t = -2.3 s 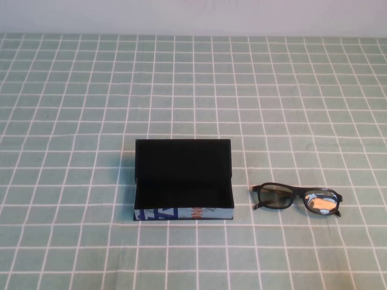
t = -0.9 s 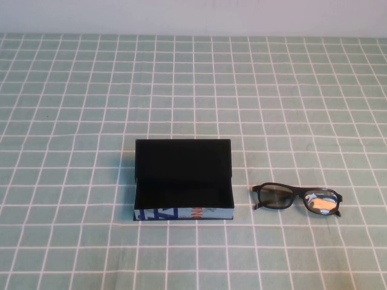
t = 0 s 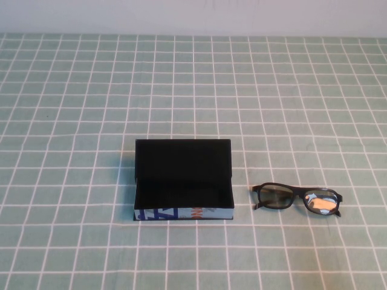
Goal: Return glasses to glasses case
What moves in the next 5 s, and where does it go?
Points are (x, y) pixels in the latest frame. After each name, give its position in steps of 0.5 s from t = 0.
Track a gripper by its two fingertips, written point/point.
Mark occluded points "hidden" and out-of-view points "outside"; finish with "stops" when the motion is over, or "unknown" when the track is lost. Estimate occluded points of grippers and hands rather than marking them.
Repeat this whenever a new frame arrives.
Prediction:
robot's left gripper: outside outside outside outside outside (11, 172)/(11, 172) (24, 173)/(24, 173) stops
robot's right gripper: outside outside outside outside (381, 135)/(381, 135) (323, 167)/(323, 167) (296, 189)/(307, 170) (294, 206)/(304, 187) (301, 196)/(301, 196) (303, 188)/(303, 188) (293, 200)/(305, 177)

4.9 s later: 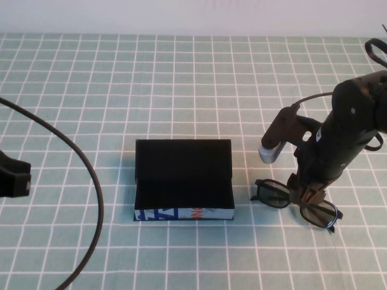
black sunglasses: (296, 204) (296, 204) (295, 206) (279, 158) (227, 168) (186, 179) (184, 190) (185, 195) (186, 200) (184, 195) (186, 196)
robot's left gripper: (25, 174)/(25, 174) (25, 175)/(25, 175) (25, 177)/(25, 177) (25, 180)/(25, 180) (25, 180)/(25, 180) (25, 180)/(25, 180) (25, 184)/(25, 184) (52, 176)/(52, 176) (136, 197)/(136, 197) (164, 223)/(164, 223) (163, 215)/(163, 215)
robot's right gripper: (296, 199)/(306, 179) (293, 203)/(299, 191) (294, 201)/(295, 200) (276, 156)/(277, 156) (196, 142)/(196, 141) (187, 174)/(187, 173) (187, 179)/(187, 174) (186, 125)/(188, 121) (210, 87)/(210, 87) (205, 109)/(205, 109) (208, 129)/(208, 129)

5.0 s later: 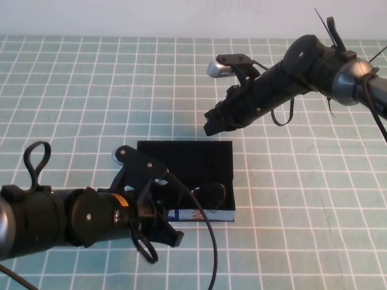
black sunglasses: (186, 196) (186, 196) (186, 196) (185, 198) (184, 200) (185, 200) (188, 205) (187, 205) hidden hidden hidden
black and blue glasses case: (185, 181) (185, 181) (185, 181) (184, 183) (183, 185) (184, 185) (187, 190) (186, 197) (183, 206) (182, 206) (182, 203)
robot's left gripper: (163, 215)/(163, 215) (163, 221)/(164, 221) (163, 225)/(163, 225) (163, 230)/(163, 230) (163, 229)/(163, 229) (163, 229)/(163, 229) (163, 230)/(163, 230) (163, 230)/(163, 230) (162, 228)/(162, 228) (138, 238)/(138, 238) (48, 185)/(48, 185)
robot's right gripper: (208, 129)/(208, 129) (203, 131)/(203, 131) (197, 132)/(197, 132) (194, 139)/(194, 139) (179, 134)/(179, 134) (175, 125)/(175, 125) (183, 152)/(183, 152) (178, 160)/(179, 160) (180, 204)/(180, 204) (176, 180)/(176, 180) (212, 238)/(212, 238)

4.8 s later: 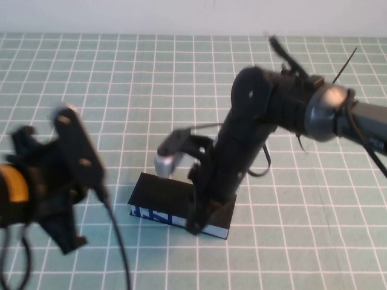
black and blue glasses case: (182, 206) (182, 199) (182, 193) stops
robot's left gripper: (95, 187)/(95, 187) (14, 203)/(15, 203) outside outside outside outside outside outside outside stops
robot's right gripper: (191, 226)/(191, 226) (219, 214)/(219, 214) (244, 99)/(244, 99) outside outside outside outside outside outside outside outside

